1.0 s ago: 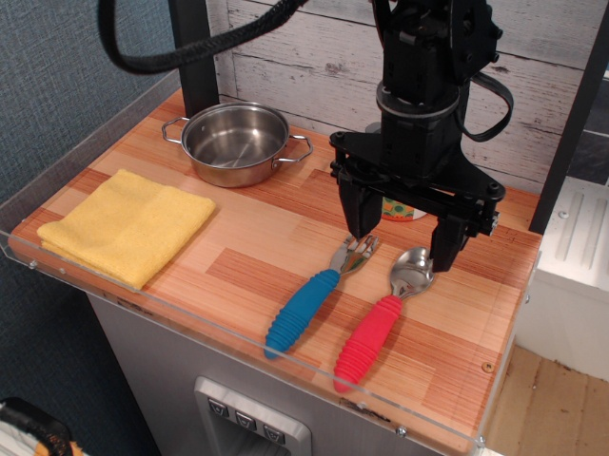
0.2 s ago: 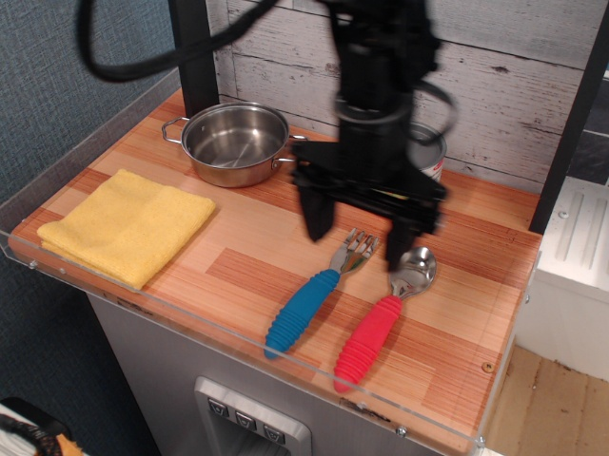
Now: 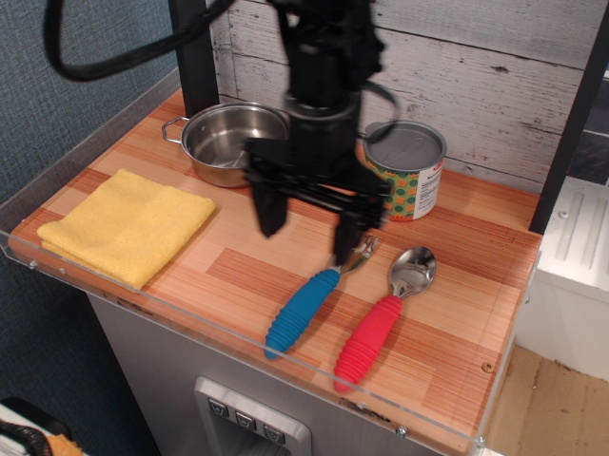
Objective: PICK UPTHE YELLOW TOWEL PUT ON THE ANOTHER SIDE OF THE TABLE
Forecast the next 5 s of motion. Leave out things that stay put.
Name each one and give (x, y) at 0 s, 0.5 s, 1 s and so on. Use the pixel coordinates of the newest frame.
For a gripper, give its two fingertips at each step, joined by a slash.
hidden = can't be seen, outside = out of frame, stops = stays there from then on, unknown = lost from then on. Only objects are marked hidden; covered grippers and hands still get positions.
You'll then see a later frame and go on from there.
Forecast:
yellow folded towel: (128, 227) (128, 227) (128, 227) (129, 227) (130, 227) (151, 229) (205, 242) (236, 253) (240, 262) (232, 269) (232, 269)
black robot gripper: (268, 236)/(340, 266) (157, 228)/(229, 252) (97, 228)/(131, 237) (111, 230)/(133, 237) (125, 233)/(135, 236) (145, 235)/(156, 238) (198, 247)/(209, 250) (228, 256)/(240, 259) (233, 265)/(245, 268) (219, 262)/(237, 267) (204, 236)/(249, 246)

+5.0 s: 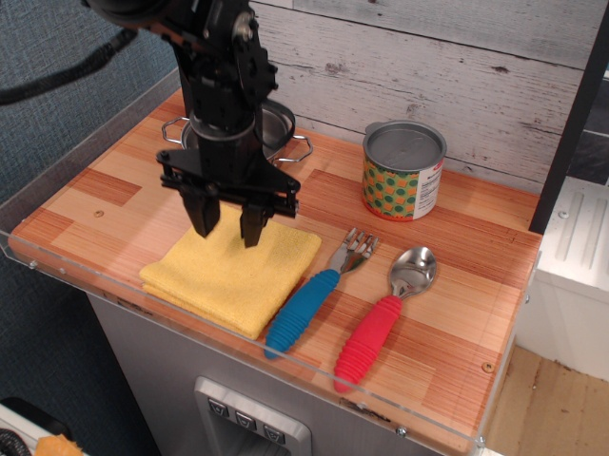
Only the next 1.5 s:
black robot gripper: (204, 236)/(249, 246) (195, 205)/(261, 220) (185, 178)/(255, 192) (153, 148)/(224, 161)

